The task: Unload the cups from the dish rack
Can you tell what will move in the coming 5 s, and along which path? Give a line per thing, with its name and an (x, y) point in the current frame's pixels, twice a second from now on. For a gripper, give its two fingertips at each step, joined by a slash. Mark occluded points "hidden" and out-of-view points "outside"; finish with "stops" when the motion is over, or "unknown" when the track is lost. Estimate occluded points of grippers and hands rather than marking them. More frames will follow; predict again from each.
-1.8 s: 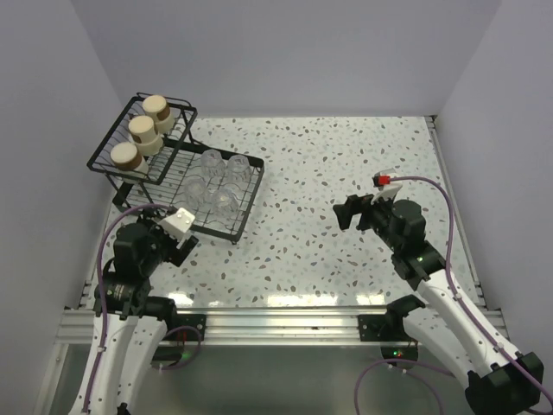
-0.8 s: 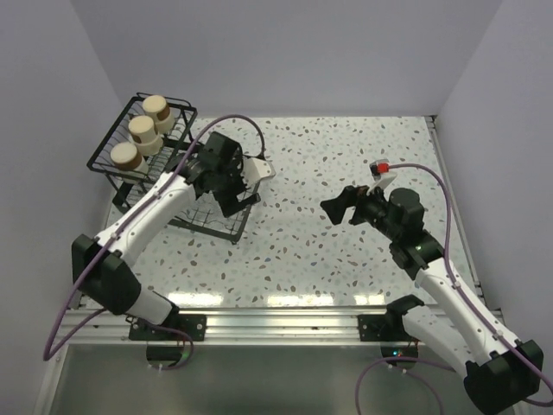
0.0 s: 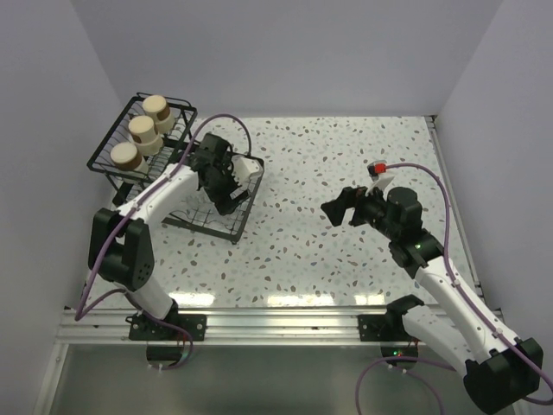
clear plastic cup: (225, 202) (225, 202) (222, 159) (231, 141) (243, 150) (295, 188) (347, 235) (363, 255) stops
robot's left gripper: (220, 190)/(233, 212) (223, 196)/(232, 213) (214, 159)/(229, 178) (221, 132)/(236, 154) (232, 143)/(243, 165) (214, 141)/(236, 166) (201, 150)/(226, 173) (194, 167)/(219, 187) (191, 177)/(212, 197) (192, 179)/(211, 201) (192, 180)/(210, 202)
robot's right gripper: (322, 205)/(347, 199) (323, 206)/(348, 200) (300, 186)/(318, 181) (252, 151)/(256, 144) (250, 149)/(250, 149) (288, 177)/(289, 176) (346, 241)/(347, 241) (350, 249)/(351, 249) (346, 246)/(359, 244) (342, 238)/(356, 237) (341, 237)/(355, 236)

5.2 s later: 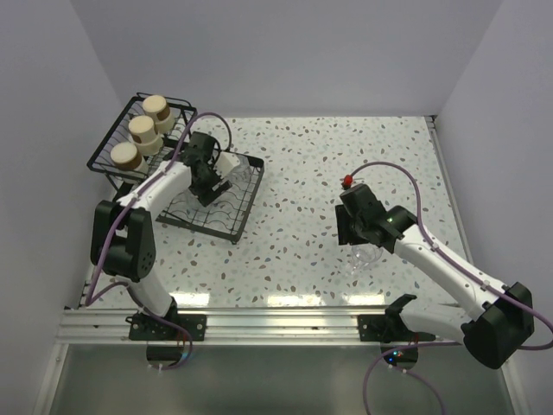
clear plastic cup: (196, 191) (205, 182) (214, 174) (238, 149) (250, 163) (262, 176) (350, 204) (377, 241) (371, 244) stops
robot's left gripper: (192, 183)/(207, 202) (195, 186)/(209, 203) (198, 161)/(214, 177) (223, 136)/(238, 157) (238, 148)/(246, 169) (240, 160)/(249, 185) (218, 148)/(239, 171) (215, 151)/(237, 175) stops
robot's right gripper: (341, 237)/(355, 235) (338, 231)/(356, 229) (307, 211)/(330, 203) (271, 178)/(280, 170) (263, 168)/(268, 164) (265, 177)/(265, 177) (341, 204)/(342, 203) (367, 238)/(368, 238) (360, 236)/(361, 236) (357, 244)/(358, 244) (352, 244)/(366, 243)

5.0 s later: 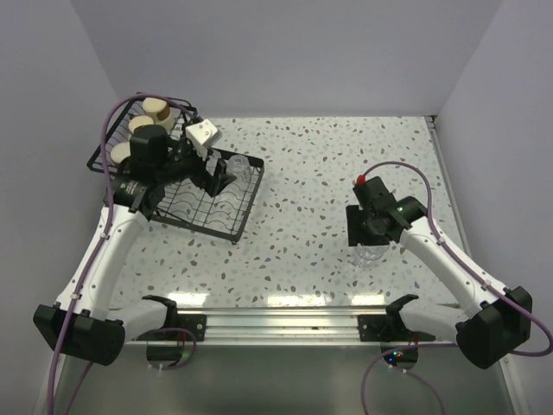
clear plastic cup: (239, 169) (239, 169) (239, 169) (239, 169) (239, 169) (251, 157) (266, 144) (271, 150) (287, 167) (357, 202) (378, 223)
robot's left gripper: (214, 153)/(236, 176) (226, 150)/(247, 172) (233, 146)/(253, 167) (232, 158)/(249, 176) (233, 162)/(248, 177) (231, 121)/(250, 139) (253, 123)/(264, 146) (258, 129)/(267, 151) (260, 143)/(270, 168) (231, 138)/(253, 162) (226, 142)/(249, 166)
robot's right gripper: (351, 243)/(368, 243) (345, 226)/(374, 224) (345, 228)/(375, 225) (346, 228)/(375, 225) (346, 225)/(375, 222) (320, 189)/(343, 184) (296, 152)/(305, 148) (278, 155)/(282, 155) (282, 167)/(283, 167) (352, 204)/(354, 204) (363, 224)/(365, 224)

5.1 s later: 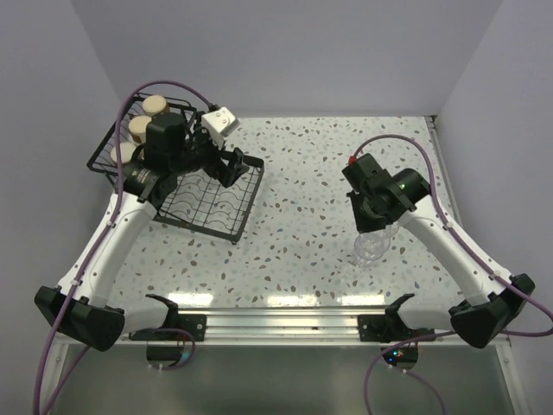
clear plastic cup: (378, 227) (378, 244) stops
clear plastic cup: (213, 163) (213, 163) (213, 163) (213, 163) (213, 163) (213, 163) (215, 165) (221, 169) (229, 175) (236, 189) hidden
robot's left gripper: (226, 143)/(249, 167) (227, 144)/(250, 167) (228, 144)/(250, 168) (224, 148)/(244, 169) (211, 142)/(224, 169) (208, 149)/(217, 175) (205, 156)/(213, 177) (214, 158)/(222, 174) (221, 151)/(221, 151) (228, 177)/(236, 199) (224, 174)/(229, 189)
robot's right gripper: (365, 229)/(366, 229) (365, 248)/(366, 247) (360, 253)/(375, 250) (350, 230)/(376, 226) (350, 236)/(376, 230) (350, 236)/(376, 231) (350, 237)/(376, 231) (348, 234)/(374, 228) (347, 219)/(374, 213) (344, 224)/(370, 218) (342, 224)/(368, 217)

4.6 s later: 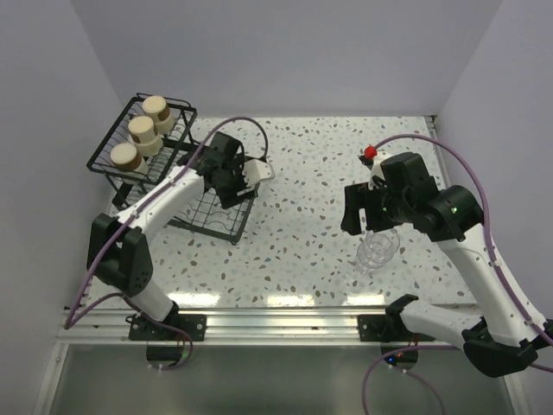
clear plastic cup: (237, 193) hidden hidden (231, 171) (232, 171) (235, 172) (239, 176) (261, 175) (329, 181) (370, 200) (388, 212)
robot's left gripper: (229, 179)/(236, 202) (225, 175)/(229, 186) (228, 174)/(228, 174) (220, 161)/(220, 161) (224, 158)/(224, 158) (236, 168)/(236, 168) (236, 168)/(236, 168) (231, 157)/(251, 180) (226, 142)/(247, 170) (228, 151)/(248, 179) (278, 166)/(288, 191)
robot's right gripper: (343, 225)/(369, 219) (342, 224)/(369, 217) (343, 224)/(369, 217) (324, 203)/(347, 199) (284, 178)/(303, 178) (249, 179)/(271, 175) (256, 176)/(262, 175) (273, 174)/(274, 174) (357, 165)/(358, 164) (390, 205)/(391, 205) (412, 215)/(413, 215)

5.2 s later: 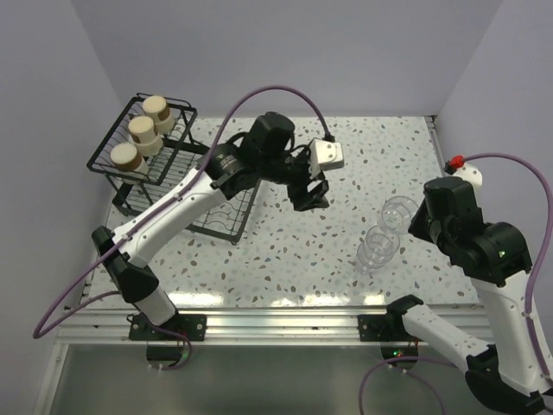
clear plastic cup: (397, 215) (390, 221) (391, 229) (387, 234) (385, 239) stops
robot's left gripper: (325, 179)/(329, 204) (354, 194)/(357, 218) (366, 194)/(369, 217) (371, 204)/(374, 226) (368, 202)/(372, 223) (356, 183)/(362, 205) (320, 144)/(330, 172) (162, 105)/(191, 128) (103, 130)/(138, 147) (115, 142)/(142, 154) (121, 144)/(142, 154)
robot's right gripper: (416, 218)/(417, 219) (409, 223)/(410, 224) (410, 230)/(411, 231) (408, 234)/(409, 234) (404, 240)/(405, 240) (394, 236)/(413, 240) (394, 193)/(426, 200) (377, 193)/(413, 196) (360, 206)/(393, 204) stops

